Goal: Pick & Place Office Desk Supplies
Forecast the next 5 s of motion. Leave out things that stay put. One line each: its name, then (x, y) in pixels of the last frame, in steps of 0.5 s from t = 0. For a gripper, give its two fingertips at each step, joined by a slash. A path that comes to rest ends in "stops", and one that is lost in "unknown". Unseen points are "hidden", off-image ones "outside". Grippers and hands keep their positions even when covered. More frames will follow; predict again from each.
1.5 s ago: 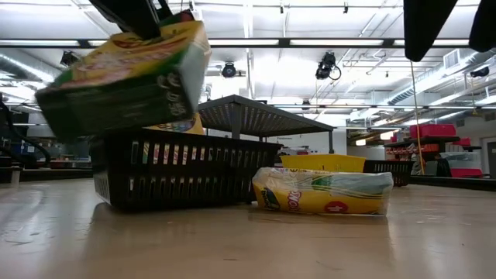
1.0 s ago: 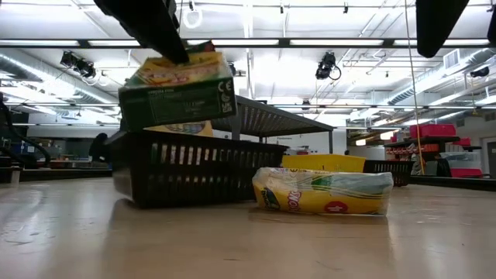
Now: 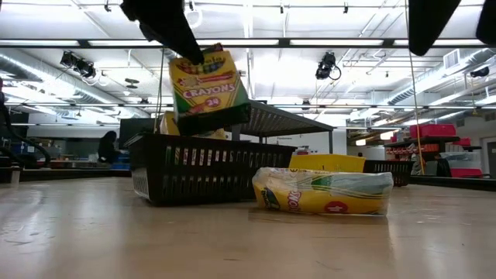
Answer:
yellow Crayola crayon box with hang tab: (209, 91) (209, 106) (208, 120) (208, 129) (205, 114) (200, 116) (194, 136) (194, 144) stops
yellow Crayola crayon box: (191, 153) (189, 151) (188, 149) (184, 143) (172, 145) (164, 146) (164, 147) (167, 146) stops
black plastic basket: (208, 170) (197, 168) (187, 167) (180, 162) (178, 166) (171, 167) (165, 167) stops
robot's left gripper: (199, 61)/(199, 61) (202, 98)/(202, 98) (203, 97)/(203, 97) (212, 87)/(212, 87) (218, 46)/(217, 43) (202, 56)/(201, 54) (201, 67)/(200, 65) (198, 69)/(198, 69) outside outside outside
robot's right gripper: (480, 40)/(416, 51) (313, 54)/(303, 52) (217, 105)/(217, 105) (218, 159)/(219, 159) (218, 159)/(218, 159) (215, 153)/(215, 148) (202, 122)/(202, 121) (212, 100)/(212, 100) (252, 7)/(252, 7) outside outside

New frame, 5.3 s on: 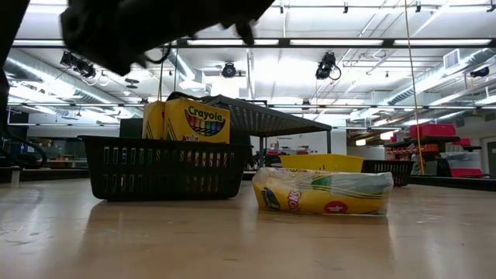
robot's left gripper: outside (222, 33)/(220, 29) (200, 86)/(199, 84) (184, 99)/(184, 97) (153, 137)/(153, 135) (131, 166)/(133, 163) (135, 168)/(140, 161) (146, 151)/(147, 147) (140, 174)/(141, 174) (139, 175)/(138, 174) (138, 166)/(138, 166)
robot's right gripper: outside outside (357, 13)/(356, 14) (365, 14)/(364, 14) (373, 20)/(373, 20) (380, 39)/(364, 46) (397, 41)/(370, 51) (401, 40)/(373, 51) stops

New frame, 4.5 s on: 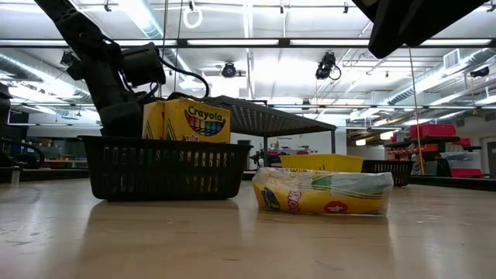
yellow Crayola crayon box with hang tab: (196, 144) (196, 144) (196, 144) (196, 144) (201, 144) (205, 144) (210, 143) (219, 142) (226, 139) stops
yellow Crayola crayon box: (168, 146) (167, 146) (166, 146) (165, 146) (160, 144) (154, 141) (149, 138) (151, 137) (149, 143) stops
black plastic basket: (165, 167) (165, 167) (165, 167) (165, 167) (167, 168) (169, 168) (171, 169) (178, 169) (184, 170) stops
robot's left gripper: (139, 175)/(138, 174) (138, 166)/(138, 166) (153, 125)/(153, 125) (157, 104)/(157, 104) (158, 94)/(158, 94) (151, 80)/(151, 80) (145, 99)/(145, 99) (151, 86)/(150, 86) (157, 76)/(155, 73) (199, 28)/(195, 25) (200, 41)/(197, 37)
robot's right gripper: (401, 41)/(373, 51) (401, 41)/(373, 51) (403, 42)/(374, 53) (402, 43)/(374, 53) (403, 43)/(374, 53) (403, 43)/(375, 53) (403, 46)/(375, 55) (384, 54)/(361, 61) (362, 63)/(343, 68) (386, 70)/(362, 80) (373, 81)/(354, 90)

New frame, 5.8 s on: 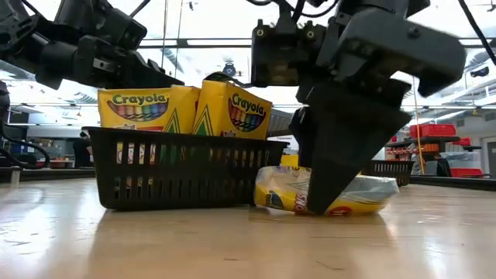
small plastic-wrapped crayon pack: (325, 191) (361, 159) (254, 62) (160, 25) (139, 56) (122, 84) (122, 100) (122, 117) (122, 130) stops
robot's left gripper: (185, 85)/(183, 84) (185, 86)/(183, 86) (185, 87)/(183, 86) (185, 87)/(183, 86) (185, 89)/(183, 88) (185, 90)/(182, 89) (184, 91)/(182, 90) (185, 88)/(183, 87) (179, 67)/(177, 65) (139, 82)/(135, 79) (137, 93)/(132, 90)
robot's right gripper: (316, 208)/(302, 205) (333, 215)/(328, 213) (195, 11)/(197, 23) outside (111, 44)/(114, 49) (108, 82)/(110, 86) (106, 86)/(117, 100) (102, 6)/(112, 25) outside outside (298, 117)/(297, 116)

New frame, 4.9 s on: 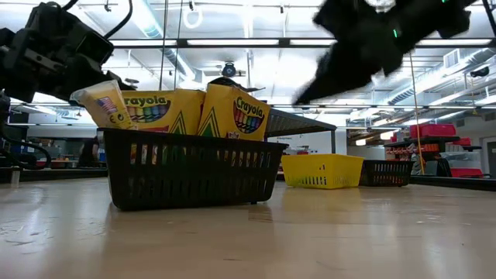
small plastic-wrapped crayon pack: (122, 130) (131, 130) stops
yellow plastic basket: (322, 170) (322, 170) (321, 170) (314, 170) (311, 170) (311, 170) (311, 170) (312, 170) (316, 169) (315, 132) (281, 105)
gray perforated shelf riser: (246, 139) (246, 139) (244, 141) (219, 146) (207, 149) stops
robot's left gripper: (136, 92)/(131, 89) (142, 98)/(138, 95) (149, 102)/(146, 100) (147, 108)/(144, 106) (144, 118)/(141, 116) (145, 119)/(142, 118) (146, 120)/(144, 118) (146, 99)/(145, 98) (117, 78)/(117, 78) (61, 34)/(60, 33) (70, 35)/(69, 35)
robot's right gripper: (289, 97)/(288, 98) (284, 118)/(283, 118) (243, 125)/(243, 125) (218, 128)/(218, 128) (229, 114)/(229, 114) (314, 129)/(307, 130) (323, 161)/(315, 160) (327, 181)/(323, 179) (337, 181)/(336, 181) (331, 142)/(331, 142) (301, 73)/(301, 73)

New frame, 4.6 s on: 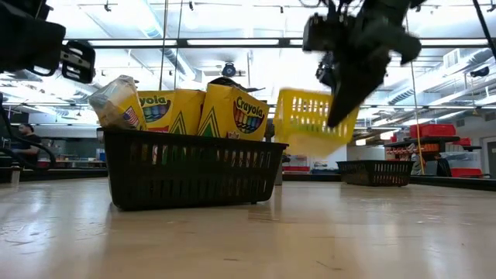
yellow plastic basket: (315, 122) (272, 101) (235, 86) (217, 97) (212, 104) (210, 105) (211, 102) (212, 101) (210, 107) stops
robot's left gripper: (63, 34)/(62, 33) (72, 39)/(71, 39) (74, 40)/(72, 39) (73, 41)/(72, 40) (73, 41)/(72, 41) (72, 50)/(70, 49) stops
robot's right gripper: (330, 129)/(330, 129) (295, 68)/(295, 68) (240, 87)/(240, 87) (213, 103)/(213, 103) (214, 104)/(214, 104) (207, 98)/(206, 96) (220, 72)/(220, 71) (241, 113)/(241, 113) (225, 107)/(225, 107) (208, 104)/(208, 104) (208, 102)/(208, 102)

